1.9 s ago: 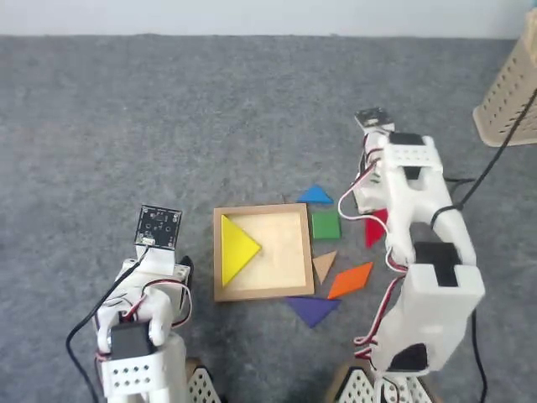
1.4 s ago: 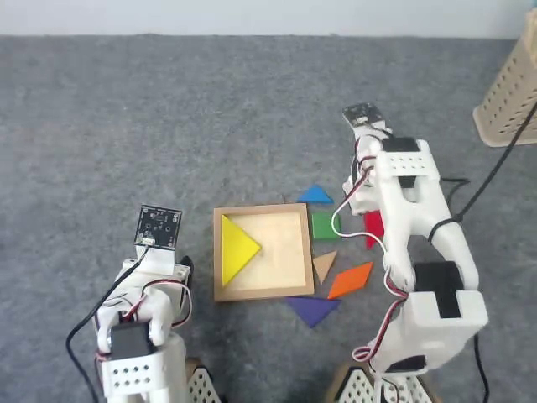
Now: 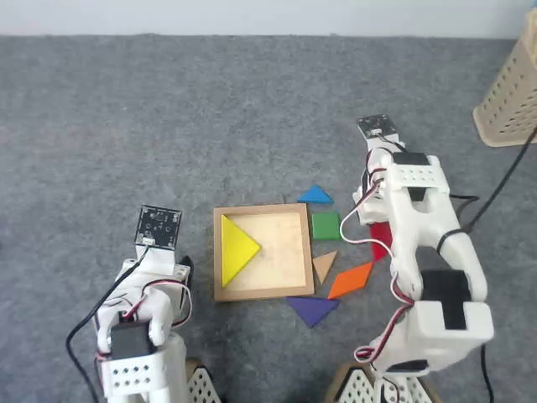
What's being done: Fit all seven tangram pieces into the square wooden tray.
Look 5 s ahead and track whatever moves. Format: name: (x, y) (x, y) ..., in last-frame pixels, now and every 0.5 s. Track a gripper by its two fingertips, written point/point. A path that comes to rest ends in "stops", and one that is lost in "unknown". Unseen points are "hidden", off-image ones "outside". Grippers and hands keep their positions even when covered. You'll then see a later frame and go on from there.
red large triangle: (381, 227) (379, 235) (377, 241) (378, 239) (366, 230) (357, 226) (357, 223) (358, 221) (360, 222) stops
right gripper: (368, 220)/(399, 214) (366, 230)/(396, 223) (364, 238)/(394, 231) (365, 236)/(395, 229) (362, 223)/(390, 215) (351, 219)/(380, 210) (346, 222)/(376, 212) (348, 227)/(377, 215) (352, 229)/(380, 217) (357, 229)/(384, 217) (352, 228)/(382, 215)

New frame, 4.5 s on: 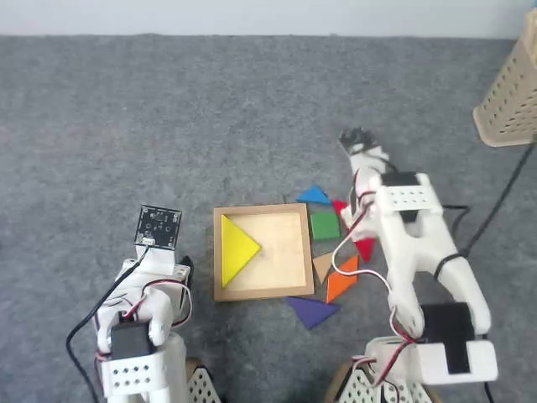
red large triangle: (360, 225) (360, 225) (357, 223) (353, 226) (353, 226) (353, 225) (357, 223) (373, 215) (384, 210) stops
right gripper: (357, 229)/(384, 217) (352, 228)/(382, 215) (347, 228)/(377, 215) (339, 239)/(368, 224) (340, 230)/(369, 215) (340, 231)/(370, 215) (345, 229)/(373, 213) (352, 221)/(379, 205) (336, 217)/(365, 202) (373, 217)/(402, 203) (379, 217)/(406, 204)

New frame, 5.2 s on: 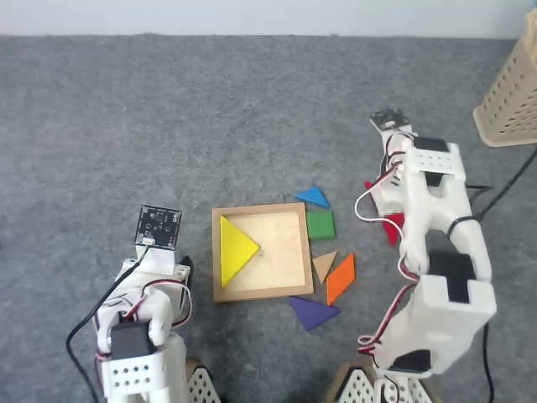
red large triangle: (388, 209) (388, 208) (383, 210) (380, 210) (333, 201) (305, 202) (289, 209) (270, 213) (264, 218) (261, 223) (260, 224)
right gripper: (381, 214)/(407, 202) (380, 213)/(406, 201) (372, 220)/(395, 203) (369, 220)/(392, 203) (324, 213)/(346, 196) (297, 215)/(318, 197) (286, 223)/(300, 202) (276, 228)/(279, 204) (272, 232)/(274, 208) (270, 237)/(272, 211) (272, 239)/(274, 211)

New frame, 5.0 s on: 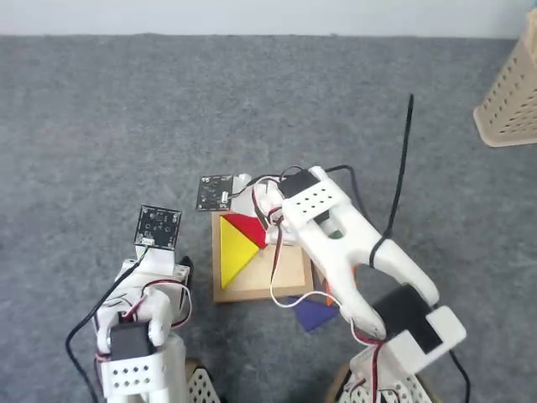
tan small triangle: (324, 264) (324, 264) (324, 264) (324, 264) hidden hidden (324, 264) hidden hidden (324, 276) (324, 279)
right gripper: (272, 239)/(274, 211) (274, 242)/(278, 213) (310, 229)/(331, 209) (322, 247)/(343, 228) (324, 261)/(346, 242) (323, 268)/(345, 249) (345, 264)/(370, 251) (337, 267)/(361, 251) (328, 276)/(338, 251) (337, 289)/(335, 261) (347, 288)/(348, 267)

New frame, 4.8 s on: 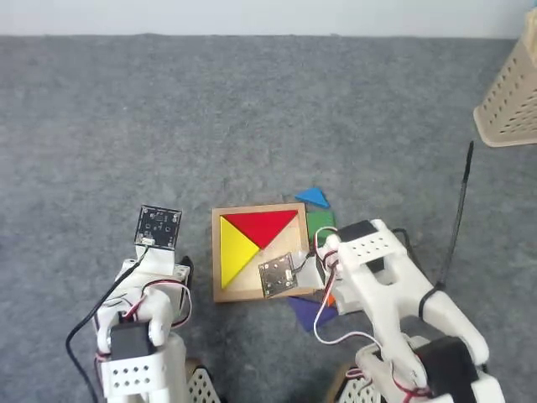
orange parallelogram: (341, 280) (363, 271) (355, 248) (312, 237) (287, 244) (279, 255) (270, 266) (271, 272) (276, 275) (269, 278) (262, 281)
right gripper: (341, 293)/(336, 270) (357, 279)/(366, 263) (346, 254)/(362, 241) (303, 239)/(320, 227) (278, 246)/(293, 233) (271, 259)/(283, 244) (264, 273)/(273, 255) (266, 276)/(276, 259) (273, 275)/(285, 260) (271, 278)/(282, 263) (268, 281)/(279, 266)

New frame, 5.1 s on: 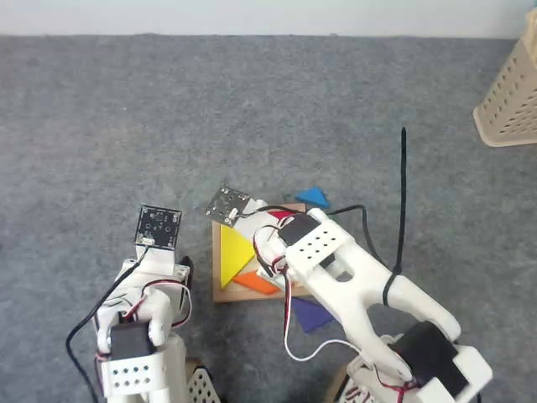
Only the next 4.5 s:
orange parallelogram: (261, 282) (260, 288) (258, 284) (257, 281) (257, 279) (258, 279) (259, 279) (256, 279) (253, 280) (250, 280)
right gripper: (268, 282)/(279, 267) (267, 285)/(276, 269) (262, 285)/(271, 269) (258, 285)/(266, 269) (258, 284)/(267, 267) (262, 281)/(272, 265) (266, 279)/(277, 263) (265, 282)/(276, 266) (265, 284)/(275, 268) (264, 287)/(274, 271)

